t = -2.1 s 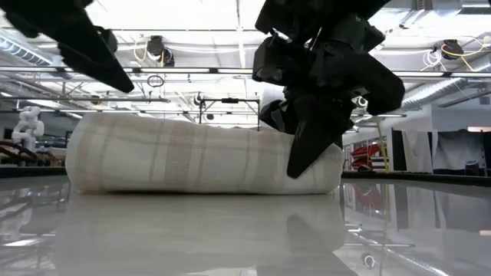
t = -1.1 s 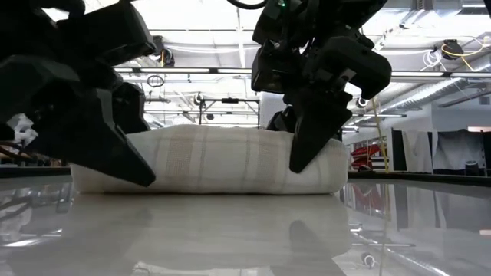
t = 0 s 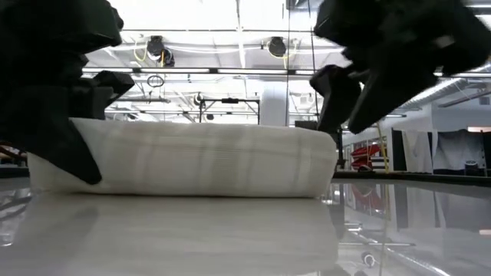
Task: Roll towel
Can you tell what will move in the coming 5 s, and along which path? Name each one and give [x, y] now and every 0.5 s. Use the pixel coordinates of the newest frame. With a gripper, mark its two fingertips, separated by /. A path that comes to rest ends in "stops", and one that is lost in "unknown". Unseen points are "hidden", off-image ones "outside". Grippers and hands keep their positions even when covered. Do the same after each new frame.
cream plaid towel: [183, 159] [173, 159] [160, 156] [152, 154] [150, 155] [154, 156] [161, 157] [174, 160] [190, 164] [199, 165] [205, 166]
robot's left gripper: [113, 170]/[101, 176] [102, 180]/[88, 183] [79, 172]/[62, 172] [89, 170]/[75, 169] [56, 137]/outside [113, 63]/[73, 35] [144, 95]/[103, 105] [153, 133]/[127, 166] [166, 147]/[148, 177] [174, 152]/[148, 185] [170, 183]/[148, 199]
robot's right gripper: [352, 131]/[322, 135] [318, 131]/[298, 131] [300, 138]/[281, 130] [271, 135]/[270, 135] [270, 145]/[269, 147] [264, 152]/[264, 154] [265, 153]/[265, 155] [270, 158]/[270, 160] [280, 164]/[280, 166] [286, 165]/[285, 167] [291, 163]/[290, 168]

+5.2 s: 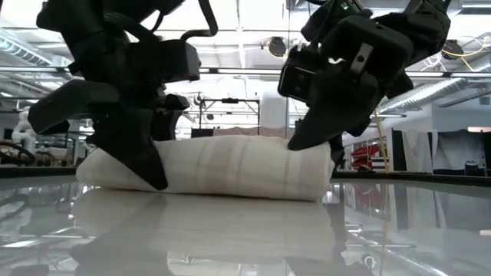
cream plaid towel: [207, 166] [209, 164] [210, 161] [204, 159] [200, 158] [200, 158] [200, 159] [199, 160] [198, 161] [196, 160] [193, 158]
robot's left gripper: [165, 188]/[150, 198] [159, 197]/[144, 201] [164, 196]/[152, 195] [154, 195]/[145, 187] [154, 194]/[146, 184] [157, 193]/[149, 182] [159, 192]/[150, 182] [160, 192]/[152, 182] [162, 191]/[153, 181] [165, 169]/[146, 143] [162, 80]/[142, 52]
robot's right gripper: [293, 157]/[288, 172] [327, 107]/[307, 116] [346, 102]/[321, 107] [307, 155]/[288, 132] [290, 173]/[278, 142] [308, 151]/[291, 122] [292, 159]/[281, 141] [284, 169]/[272, 150] [284, 184]/[271, 171] [284, 186]/[278, 183] [285, 186]/[280, 186]

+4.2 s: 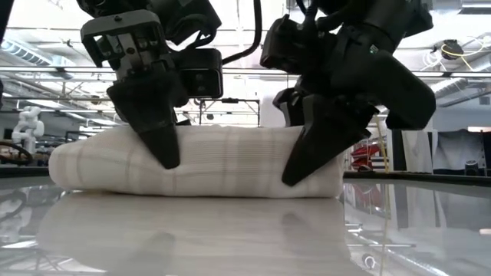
cream plaid towel: [197, 161] [195, 159] [192, 158] [191, 158] [193, 158] [196, 158] [197, 156] [196, 155] [193, 153] [190, 153] [187, 154]
robot's left gripper: [173, 186]/[165, 174] [150, 129]/[125, 91] [156, 75]/[132, 50] [157, 126]/[132, 130] [148, 143]/[133, 149] [140, 158]/[136, 159] [145, 163]/[139, 162] [149, 151]/[146, 146] [154, 148]/[153, 142] stops
robot's right gripper: [284, 185]/[276, 179] [285, 186]/[279, 184] [284, 185]/[279, 186] [284, 182]/[280, 186] [284, 182]/[280, 186] [299, 177]/[286, 179] [340, 124]/[315, 121] [337, 126]/[314, 101] [300, 159]/[288, 122] [285, 174]/[269, 135] [281, 173]/[264, 139]

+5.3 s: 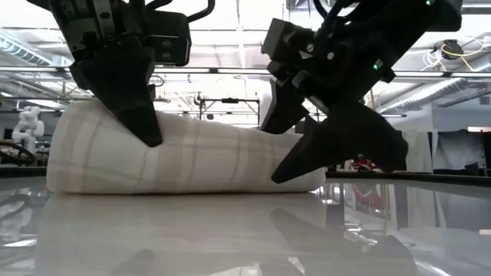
cream plaid towel: [183, 154] [180, 154] [179, 154] [181, 156] [183, 157] [188, 157] [197, 158] [205, 158] [207, 157] [211, 155] [219, 153]
robot's left gripper: [152, 147]/[151, 142] [151, 147]/[149, 141] [155, 146]/[154, 140] [128, 122]/[113, 95] [182, 82]/[182, 51] [155, 146]/[152, 138] [133, 156]/[130, 156] [138, 117]/[110, 102] [127, 169]/[94, 182] [107, 180]/[89, 187] [100, 183]/[95, 186]
robot's right gripper: [274, 179]/[259, 147] [272, 182]/[255, 154] [276, 193]/[257, 179] [282, 196]/[267, 188] [281, 196]/[270, 190] [286, 197]/[275, 194] [297, 197]/[286, 198] [319, 204]/[309, 206] [321, 206]/[307, 206] [321, 197]/[301, 198] [365, 178]/[327, 176]

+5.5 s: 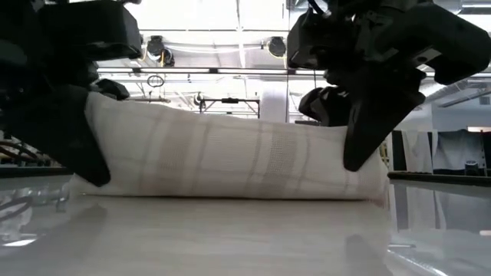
cream plaid towel: [228, 153] [232, 155] [231, 156] [238, 158] [241, 159] [241, 161] [241, 165] [242, 165] [245, 163] [242, 161] [242, 161]
robot's left gripper: [105, 178]/[98, 182] [112, 70]/[88, 55] [175, 118]/[170, 118] [177, 133]/[177, 134] [179, 136]/[178, 136] [179, 136]/[179, 136] [175, 156]/[174, 156] [170, 154]/[169, 154] [162, 115]/[161, 115] [155, 99]/[154, 99] [178, 53]/[177, 53]
robot's right gripper: [355, 174]/[337, 175] [353, 173]/[337, 175] [350, 172]/[334, 173] [355, 160]/[327, 163] [318, 51]/[295, 74] [282, 119]/[281, 120] [281, 150]/[281, 150] [291, 167]/[291, 167] [289, 147]/[289, 147] [283, 102]/[283, 102] [308, 37]/[308, 37]

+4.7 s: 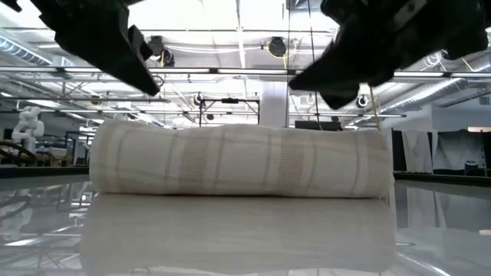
robot's left gripper: [153, 92]/[152, 92] [185, 11]/[184, 10] outside [185, 7]/[184, 6] [172, 52]/[171, 51] [149, 69]/[149, 69] [142, 63]/[142, 63] [133, 61]/[133, 61] [125, 64]/[125, 64] [117, 65]/[117, 65] [115, 61]/[115, 61]
robot's right gripper: [289, 90]/[289, 90] [325, 8]/[325, 8] outside [385, 28]/[385, 28] [385, 64]/[385, 64] [382, 68]/[382, 68] [375, 73]/[375, 73] [375, 75]/[375, 75] [378, 62]/[378, 62] [386, 57]/[386, 57] [396, 45]/[396, 45]

